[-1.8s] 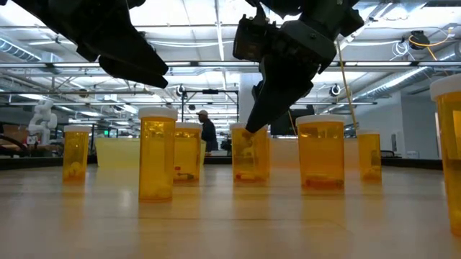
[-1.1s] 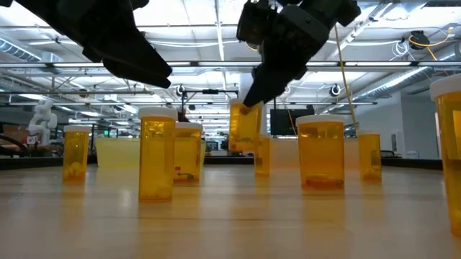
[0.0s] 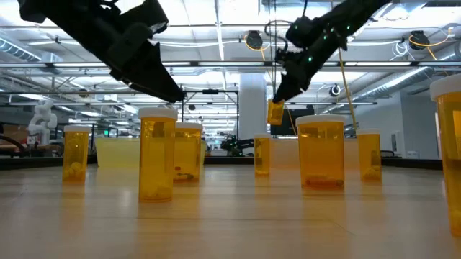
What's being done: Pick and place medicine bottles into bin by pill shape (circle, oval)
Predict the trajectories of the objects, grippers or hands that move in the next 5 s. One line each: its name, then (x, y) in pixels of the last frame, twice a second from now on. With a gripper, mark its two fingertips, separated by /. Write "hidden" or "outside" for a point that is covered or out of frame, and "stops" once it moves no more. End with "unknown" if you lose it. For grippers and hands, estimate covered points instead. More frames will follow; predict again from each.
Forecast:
robot's left gripper: (178, 101)/(185, 99) (178, 102)/(185, 101) (178, 102)/(185, 101) (177, 103)/(184, 101) (177, 104)/(183, 99) (154, 75)/(147, 57) (120, 88)/(104, 65) (126, 72)/(108, 49) (167, 76)/(154, 61) (171, 127)/(158, 127) (170, 158)/(158, 160)
robot's right gripper: (272, 103)/(276, 105) (274, 139)/(278, 139) (275, 146)/(280, 145) (274, 145)/(280, 143) (273, 128)/(280, 127) (284, 86)/(288, 92) (300, 64)/(297, 74) (298, 68)/(295, 75) (299, 69)/(295, 76) (301, 73)/(297, 79) (301, 73)/(297, 79)

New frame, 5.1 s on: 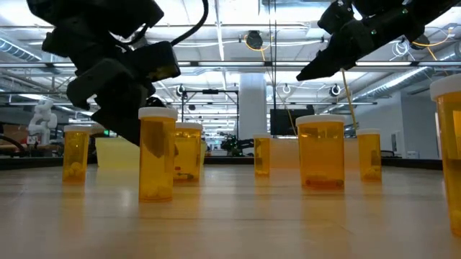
wide amber pill bottle: (186, 153) (186, 153) (186, 153) (187, 153) (186, 127) (188, 122) (189, 122) (190, 122) (192, 123) (206, 115) (237, 98)
robot's left gripper: (175, 157)/(162, 157) (177, 160)/(162, 162) (185, 182)/(173, 190) (187, 181)/(180, 186) (189, 144)/(185, 146) (189, 144)/(186, 146) (192, 142)/(188, 143) (193, 141)/(190, 142) (193, 141)/(190, 142) (192, 139)/(192, 142) (185, 144)/(186, 149)
robot's right gripper: (301, 73)/(297, 79) (301, 72)/(297, 79) (300, 72)/(296, 78) (298, 69)/(295, 77) (249, 65)/(249, 77) (192, 85)/(201, 98) (186, 95)/(194, 105) (178, 104)/(185, 112) (180, 106)/(185, 112) (190, 112)/(194, 117) (232, 86)/(235, 89)

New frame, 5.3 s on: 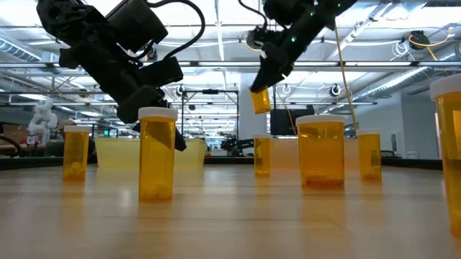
wide amber pill bottle: (260, 99) (285, 127) hidden hidden hidden hidden hidden hidden hidden hidden hidden
wide amber pill bottle: (321, 152) (321, 152) (321, 152) (321, 152) (321, 152) (321, 152) (321, 152) (321, 152) (321, 152) (321, 152) (313, 157)
robot's left gripper: (185, 145)/(186, 150) (185, 145)/(185, 150) (186, 144)/(186, 149) (187, 143)/(188, 146) (188, 142)/(189, 145) (188, 143)/(189, 145) (190, 141)/(192, 142) (192, 138)/(195, 139) (196, 135)/(198, 134) stops
robot's right gripper: (252, 92)/(256, 93) (275, 123)/(281, 123) (280, 136)/(286, 136) (285, 146)/(293, 147) (284, 143)/(293, 144) (291, 112)/(301, 116) (301, 73)/(301, 85) (320, 41)/(308, 63) (320, 65)/(304, 90) (319, 105)/(296, 128) (320, 129)/(297, 147)

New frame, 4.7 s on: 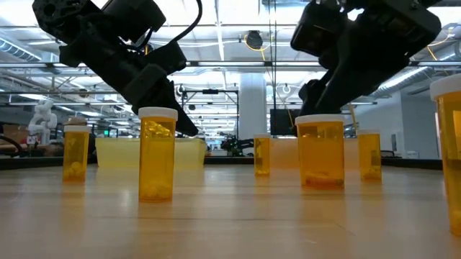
wide amber pill bottle: (321, 152) (308, 160) (304, 161) (316, 162) (323, 157) (308, 124) (261, 50) (235, 13) (245, 11) (244, 15) (244, 18)
robot's left gripper: (195, 135)/(198, 134) (198, 133)/(199, 132) (198, 132)/(200, 131) (199, 131)/(201, 130) (203, 126)/(204, 126) (203, 126)/(205, 125) (214, 101)/(216, 96) (223, 45)/(229, 36) (238, 39)/(244, 20) (249, 40)/(257, 21) (252, 37)/(258, 24)
robot's right gripper: (317, 115)/(294, 137) (314, 120)/(293, 140) (305, 121)/(281, 129) (342, 149)/(304, 146) (346, 175)/(309, 168) (314, 129)/(289, 128) (256, 45)/(248, 56) (229, 4)/(230, 17) (241, 2)/(241, 17) (239, 5)/(240, 20) (238, 9)/(239, 24)

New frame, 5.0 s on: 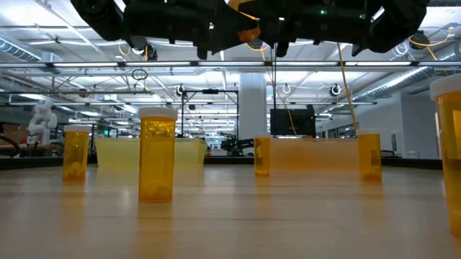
wide amber pill bottle: (244, 18) (242, 34) (240, 50) (238, 61) (236, 68) (234, 75) (233, 77) (237, 79) (261, 87) (284, 94) (298, 99)
robot's left gripper: (252, 37)/(258, 24) (253, 37)/(258, 27) (250, 55)/(255, 47) (237, 91)/(241, 87) (236, 94)/(239, 91) (236, 93)/(240, 90) (236, 94)/(239, 91) (232, 96)/(237, 94) (220, 110)/(228, 111) (215, 115)/(222, 117) (217, 114)/(224, 115)
robot's right gripper: (238, 9)/(239, 24) (238, 10)/(239, 25) (249, 18)/(250, 41) (255, 30)/(259, 51) (223, 48)/(228, 62) (232, 61)/(235, 71) (232, 62)/(234, 70) (233, 64)/(234, 71) (246, 82)/(247, 87) (272, 83)/(274, 87) (301, 100)/(308, 101)

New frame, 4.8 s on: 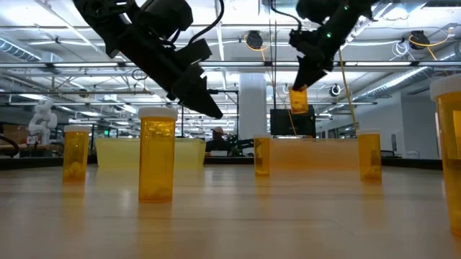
robot's left gripper: (216, 115)/(223, 117) (220, 111)/(227, 111) (220, 110)/(228, 110) (221, 109)/(228, 109) (226, 106)/(229, 105) (235, 65)/(237, 55) (270, 96)/(271, 90) (261, 134)/(264, 134) (261, 136)/(264, 136) (263, 138)/(265, 138) (266, 145)/(268, 147)
robot's right gripper: (294, 91)/(298, 92) (308, 119)/(316, 119) (316, 138)/(325, 137) (312, 141)/(324, 140) (312, 99)/(322, 104) (312, 78)/(317, 85) (320, 78)/(323, 83) (322, 73)/(325, 79) stops

